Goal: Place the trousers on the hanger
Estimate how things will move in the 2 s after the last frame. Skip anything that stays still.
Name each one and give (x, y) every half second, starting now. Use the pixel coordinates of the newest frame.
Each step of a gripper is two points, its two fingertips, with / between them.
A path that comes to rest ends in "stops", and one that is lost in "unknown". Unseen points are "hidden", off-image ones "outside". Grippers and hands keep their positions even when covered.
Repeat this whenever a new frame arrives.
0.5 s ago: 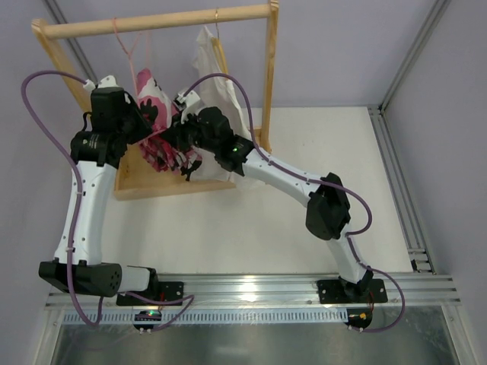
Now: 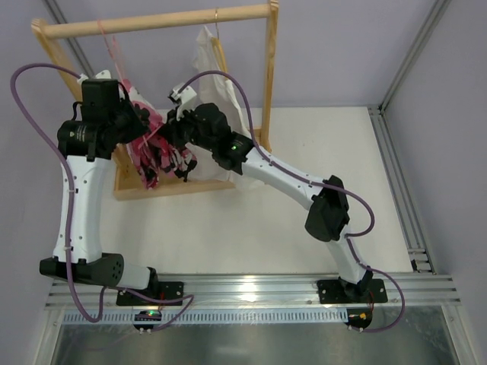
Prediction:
pink floral trousers: (154, 138) (157, 133) (155, 126) (141, 126) (143, 126)
robot's left gripper: (145, 128)/(146, 128) (154, 131)/(156, 130) (158, 134)/(158, 134) (127, 145)/(146, 135) (158, 142)/(178, 136)
robot's right gripper: (159, 130)/(160, 129) (164, 123)/(164, 122) (165, 118)/(166, 118) (171, 151)/(186, 141) (197, 182)/(218, 161)

